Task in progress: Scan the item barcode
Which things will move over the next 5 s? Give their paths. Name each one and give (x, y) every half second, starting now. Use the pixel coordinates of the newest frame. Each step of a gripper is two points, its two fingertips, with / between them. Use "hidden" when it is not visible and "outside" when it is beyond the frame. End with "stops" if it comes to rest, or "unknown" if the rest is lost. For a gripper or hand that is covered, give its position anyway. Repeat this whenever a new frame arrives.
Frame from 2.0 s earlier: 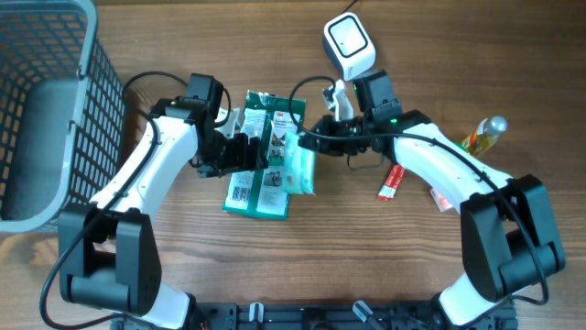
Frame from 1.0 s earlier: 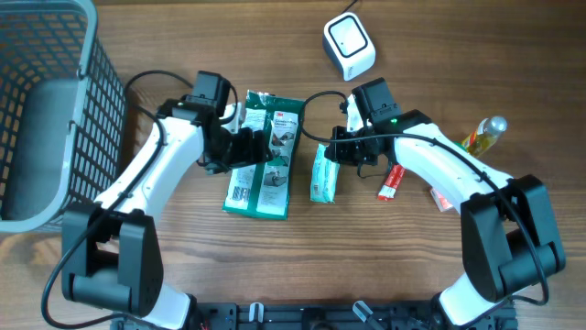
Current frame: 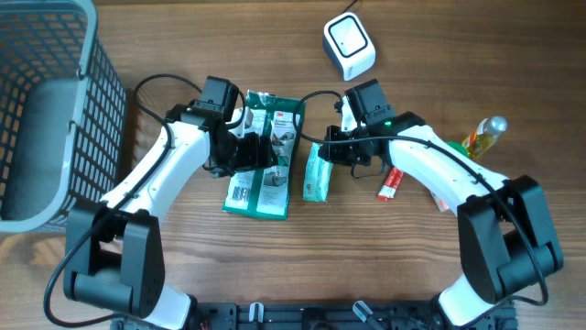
robot's left gripper: (241, 169)/(275, 163) (241, 168)/(275, 162) (241, 167)/(275, 162) (241, 167)/(275, 162) (241, 167)/(275, 162) (241, 167)/(275, 162) (243, 167)/(274, 162) (283, 171)/(286, 170) (301, 181)/(304, 181) (298, 188)/(302, 188) (297, 188)/(302, 188)
robot's right gripper: (322, 154)/(324, 154) (321, 153)/(323, 153) (314, 154)/(316, 155) (316, 153)/(318, 153) (316, 152)/(322, 153) (302, 148)/(337, 155) (311, 133)/(351, 141) (321, 151)/(351, 156) (329, 151)/(357, 158) (323, 157)/(347, 163) (318, 156)/(330, 160)

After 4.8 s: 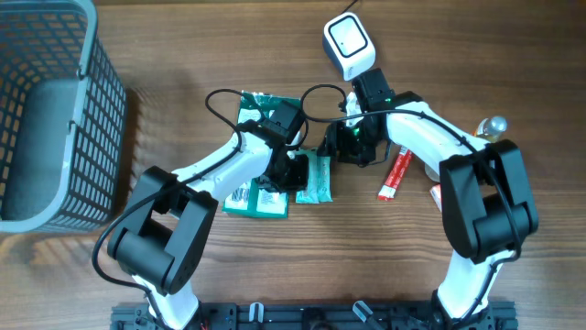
robot's left gripper: (297, 188)/(302, 188) (297, 188)/(302, 188) (297, 188)/(302, 187) (297, 188)/(302, 187) (284, 179)/(290, 178) (229, 132)/(237, 129) (211, 140)/(218, 138) (212, 153)/(215, 152) (218, 183)/(221, 183) (217, 187)/(222, 186) (181, 164)/(219, 156)
robot's right gripper: (319, 154)/(337, 159) (320, 157)/(326, 159) (319, 158)/(325, 160) stops

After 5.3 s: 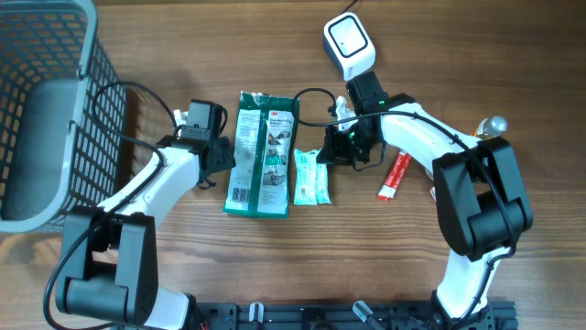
small mint-green packet: (311, 177) (317, 168) (346, 123) (356, 47) (361, 10) (359, 31) (342, 42) (347, 81) (369, 141) (380, 190) (379, 189)
robot's right gripper: (320, 161)/(321, 161) (323, 165)/(324, 165) (355, 102)/(357, 102) (372, 28)/(374, 27) outside (349, 6)/(351, 5) (318, 33)/(320, 32) (344, 45)/(346, 44) (359, 130)/(361, 130) (375, 169)/(387, 168) (339, 139)/(371, 139)

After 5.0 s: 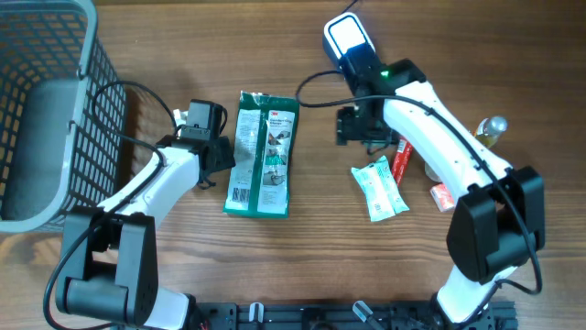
robot's left gripper: (178, 164)/(219, 155) (178, 164)/(219, 155) (178, 164)/(219, 155) (178, 164)/(219, 155) (178, 164)/(219, 155) (178, 164)/(219, 155) (184, 158)/(224, 148) (219, 152)/(239, 145) (227, 131)/(227, 131) (234, 153)/(234, 153) (232, 154)/(232, 154)
robot's right gripper: (339, 139)/(371, 139) (283, 150)/(318, 149) (281, 160)/(317, 162) (280, 159)/(315, 161) (271, 163)/(306, 164) (269, 163)/(305, 165) (268, 162)/(304, 164) (269, 160)/(304, 163) (268, 161)/(303, 164) (268, 161)/(303, 164) (274, 161)/(308, 166)

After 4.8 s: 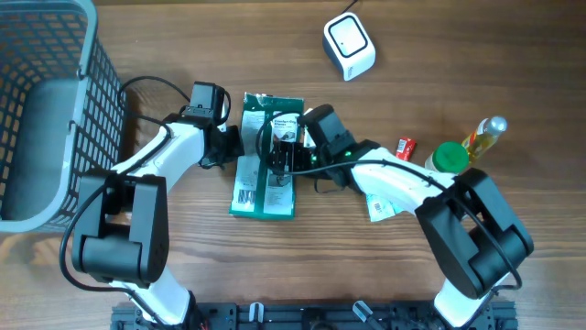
robot's left gripper: (234, 153)/(234, 153) (229, 152)/(229, 152) (233, 163)/(233, 163) (237, 162)/(237, 162) (239, 165)/(239, 165) (244, 164)/(244, 164) (247, 162)/(247, 162) (248, 170)/(248, 170) stops
robot's right gripper: (269, 162)/(304, 165) (277, 160)/(309, 165) (277, 161)/(309, 165) (277, 161)/(309, 165) (277, 161)/(309, 165) (277, 161)/(309, 165) (277, 161)/(309, 165) (277, 161)/(309, 165) (281, 165)/(305, 169) (273, 166)/(292, 170) (272, 169)/(288, 172)

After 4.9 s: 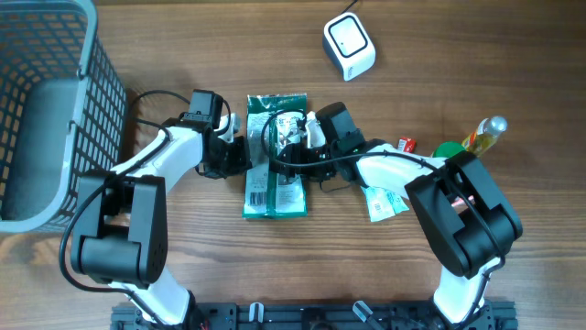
green 3M gloves package: (277, 156) (276, 155) (275, 155) (275, 155) (277, 156) (277, 157) (277, 157) (285, 145) (304, 115) (327, 70) hidden
robot's left gripper: (250, 167)/(250, 167) (250, 167)/(250, 167) (250, 167)/(250, 167) (250, 167)/(250, 167) (249, 167)/(249, 167) (222, 136)/(222, 136) (177, 141)/(217, 129) stops
robot's right gripper: (272, 169)/(288, 172) (271, 173)/(283, 175) (267, 174)/(278, 175) (266, 174)/(278, 176) (280, 177)/(281, 177) (280, 177)/(280, 177) (280, 177)/(280, 177) (280, 177)/(281, 177) (298, 172)/(299, 172) (334, 88)/(334, 88) (331, 41)/(332, 40)

